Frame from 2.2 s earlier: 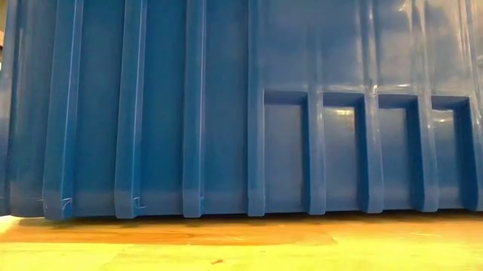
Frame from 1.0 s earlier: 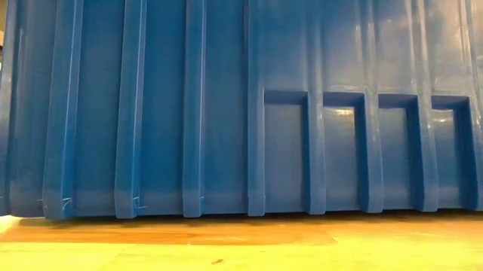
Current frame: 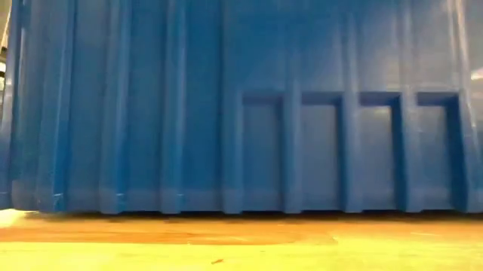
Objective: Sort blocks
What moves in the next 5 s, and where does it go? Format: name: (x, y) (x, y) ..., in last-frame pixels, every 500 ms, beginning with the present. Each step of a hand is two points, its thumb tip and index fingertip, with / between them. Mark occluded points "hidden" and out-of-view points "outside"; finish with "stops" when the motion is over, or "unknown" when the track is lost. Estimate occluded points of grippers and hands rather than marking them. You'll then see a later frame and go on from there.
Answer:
blue plastic crate: (288, 94) (282, 94) (278, 94) (278, 94) (278, 94) (272, 94) (262, 94) (253, 94) (242, 94) (238, 94) (238, 94)

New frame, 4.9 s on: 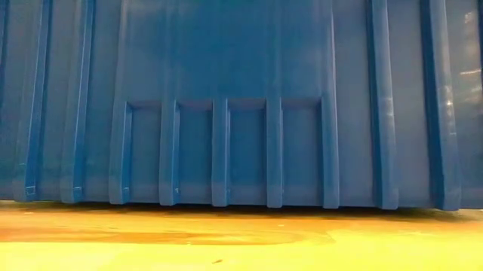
blue plastic crate: (238, 94) (238, 94) (238, 94) (238, 94) (238, 94) (240, 94) (244, 94) stops

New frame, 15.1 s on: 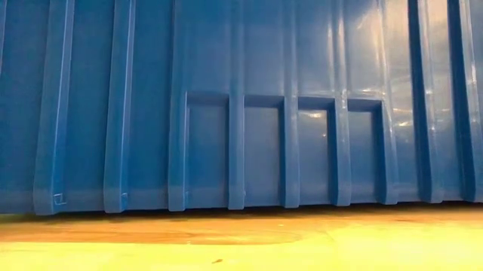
blue plastic crate: (251, 93) (251, 93) (251, 93) (251, 93) (251, 93) (249, 93) (249, 93) (250, 93) (257, 92) (264, 92) (272, 92)

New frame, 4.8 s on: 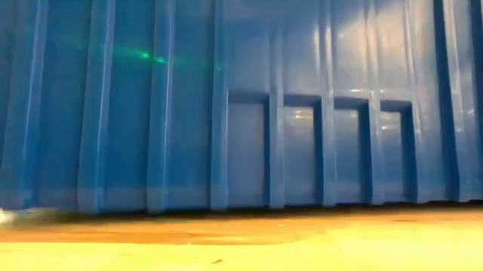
blue plastic crate: (269, 92) (276, 91) (283, 91) stops
black robot hand: outside outside outside outside outside outside (77, 103)/(54, 111) (81, 102)/(60, 110) (83, 97)/(64, 104) (79, 95)/(62, 102) (71, 92)/(56, 100)

